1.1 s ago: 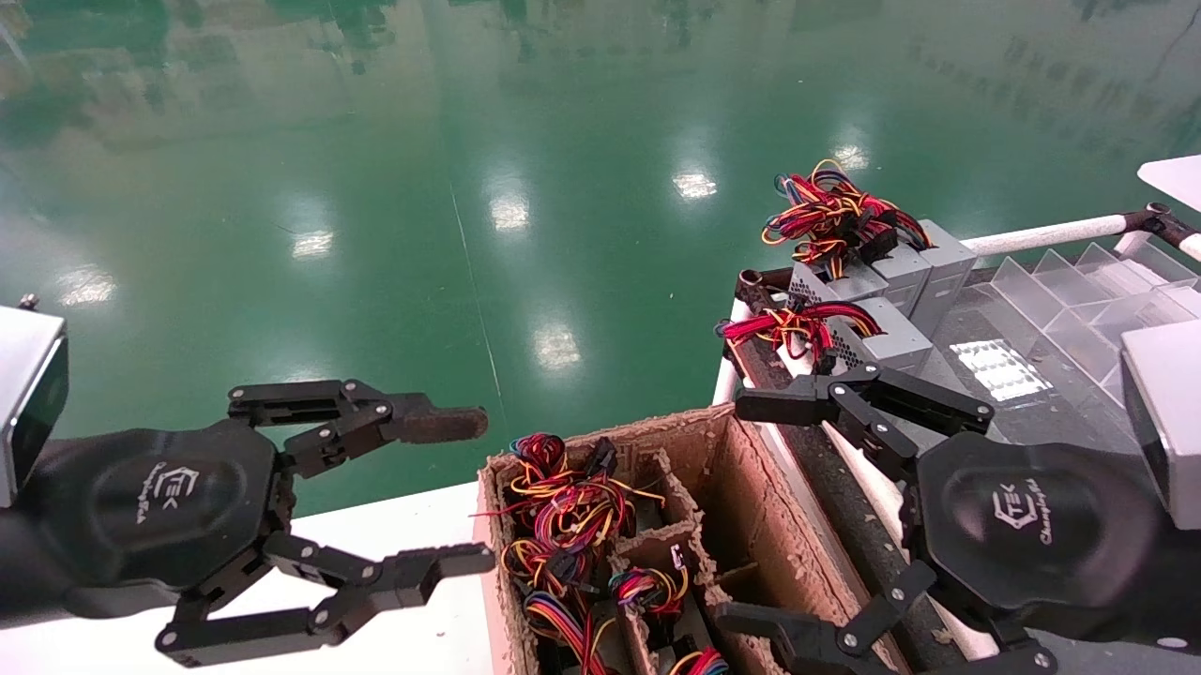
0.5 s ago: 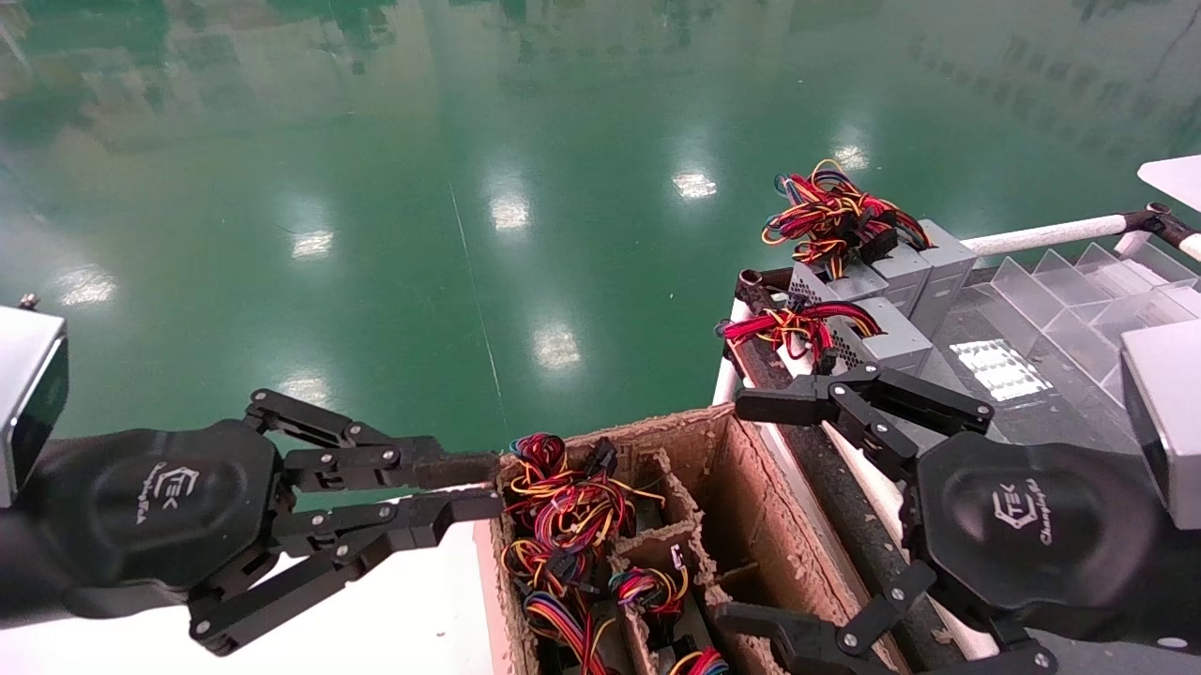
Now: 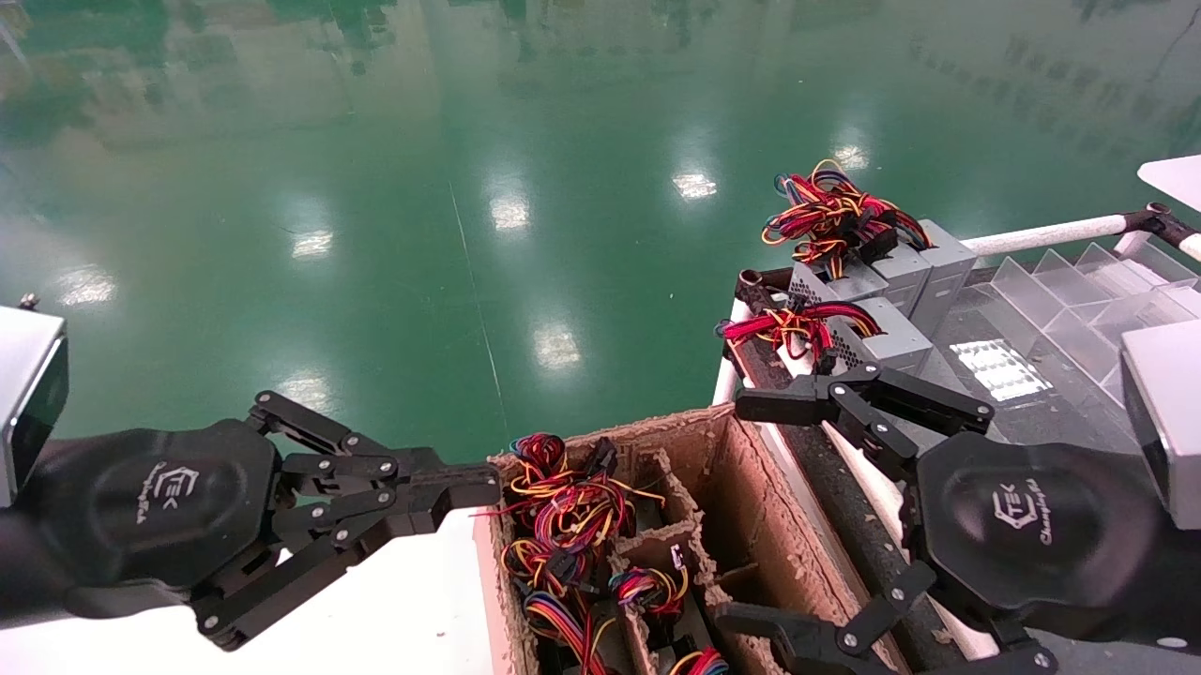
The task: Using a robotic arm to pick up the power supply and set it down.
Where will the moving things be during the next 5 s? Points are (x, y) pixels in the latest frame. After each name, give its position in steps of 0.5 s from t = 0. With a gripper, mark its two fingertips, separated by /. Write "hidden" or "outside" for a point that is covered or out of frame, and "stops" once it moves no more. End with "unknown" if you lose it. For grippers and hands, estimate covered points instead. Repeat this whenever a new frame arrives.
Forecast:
gray power supply with colored cables: (698, 668) (698, 668) (698, 668) (696, 666) (692, 664) (688, 665) (691, 652) (722, 585) (811, 437) (972, 359) (1045, 365)
robot's left gripper: (502, 493)/(501, 481) (502, 503)/(500, 472) (495, 545)/(489, 437) (476, 589)/(470, 407) (466, 607)/(460, 397) stops
robot's right gripper: (760, 620)/(764, 458) (754, 671)/(756, 536) outside/(736, 572) outside/(711, 603) outside/(702, 624) outside/(698, 656) (701, 644)/(700, 632) (749, 505)/(751, 492) (913, 274)/(918, 263) (1104, 219)/(1112, 211) (1149, 267)/(1158, 261)

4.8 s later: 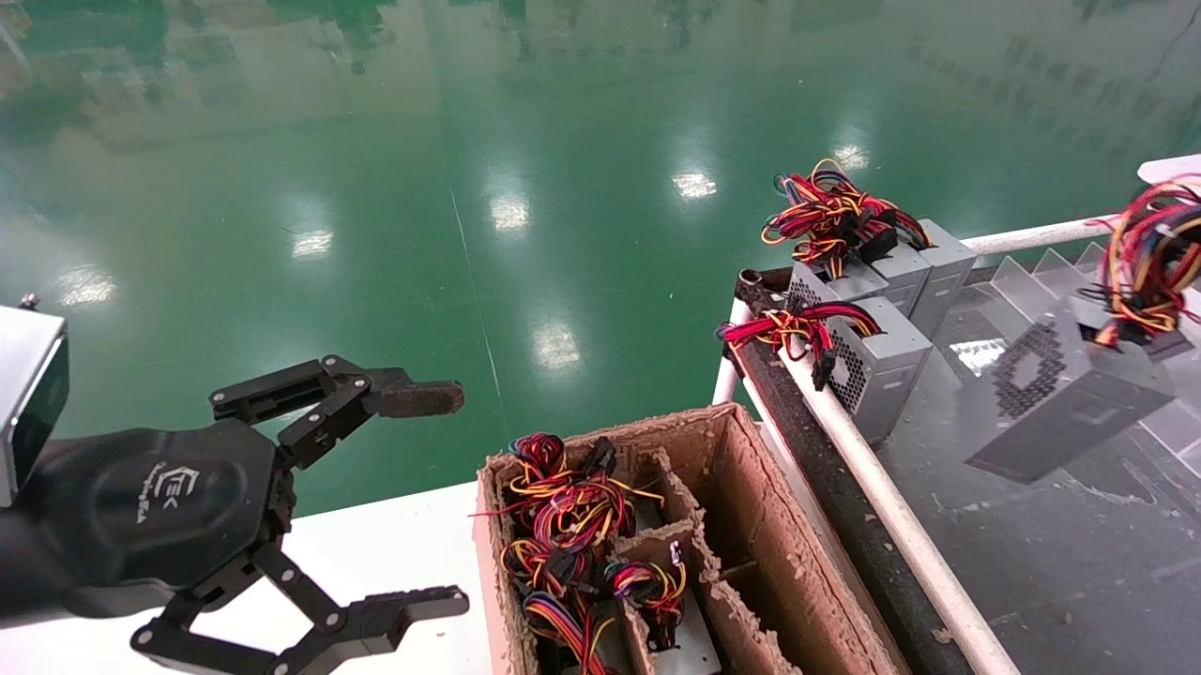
gray power supply with colored cables: (1075, 369) (999, 358) (942, 340) (924, 326) (922, 331) stops
robot's right gripper: (1165, 245)/(1173, 238) (1073, 272)/(1080, 266) (960, 243)/(966, 237) (930, 224)/(936, 219) (936, 231)/(946, 221) (939, 259)/(967, 230) (966, 239)/(1023, 188) (950, 232)/(1016, 166) (895, 275)/(948, 196) (831, 371)/(866, 270) (773, 549)/(785, 404)

